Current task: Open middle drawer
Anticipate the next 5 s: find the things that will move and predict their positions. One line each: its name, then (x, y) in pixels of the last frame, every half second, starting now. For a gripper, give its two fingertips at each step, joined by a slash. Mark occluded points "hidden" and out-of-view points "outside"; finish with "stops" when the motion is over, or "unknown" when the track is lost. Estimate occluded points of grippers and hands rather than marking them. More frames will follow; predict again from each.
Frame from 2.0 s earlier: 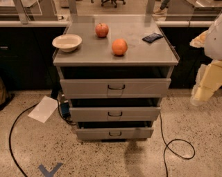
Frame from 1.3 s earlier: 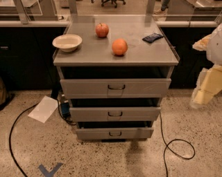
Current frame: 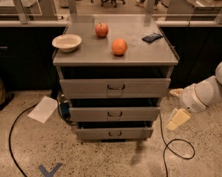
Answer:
robot gripper: (170, 92)/(168, 129) (166, 93)/(165, 129) (153, 94)/(152, 130) (144, 99)/(143, 132) (143, 103)/(140, 134) (137, 105)/(135, 135) (129, 108)/(127, 136) (129, 107)/(125, 135) (129, 107)/(123, 133) (129, 106)/(122, 132) (129, 105)/(121, 131)

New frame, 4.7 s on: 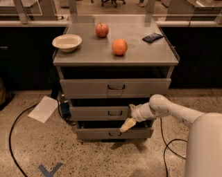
gray drawer with black handle: (115, 107) (115, 107) (115, 107) (115, 107) (115, 107) (115, 107) (115, 109) (115, 111) (115, 114) (115, 116) (115, 116)
robot gripper: (129, 105)/(121, 131) (129, 105)/(121, 130) (129, 104)/(121, 130) (129, 104)/(120, 130) (129, 104)/(120, 130) (128, 104)/(119, 131) (127, 106)/(121, 134) (126, 109)/(121, 137) (123, 112)/(120, 139) (122, 114)/(120, 141) (122, 115)/(120, 142)

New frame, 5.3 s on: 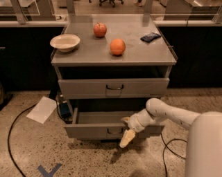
gray drawer with black handle: (114, 119) (116, 122) (116, 125) (116, 126) (116, 128) (116, 129) (116, 129) (116, 129) (116, 131) stops
robot gripper: (122, 120)/(122, 146) (122, 125)/(122, 154) (120, 129)/(120, 159) (119, 130)/(120, 161) (120, 134)/(123, 165) (119, 136)/(125, 168) (118, 136)/(123, 168) (119, 137)/(125, 170) (119, 143)/(128, 174) (119, 145)/(129, 176) (119, 140)/(128, 174)

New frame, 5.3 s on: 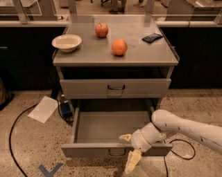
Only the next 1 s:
robot gripper: (119, 138)/(127, 172) (120, 141)/(127, 174) (120, 144)/(128, 176)

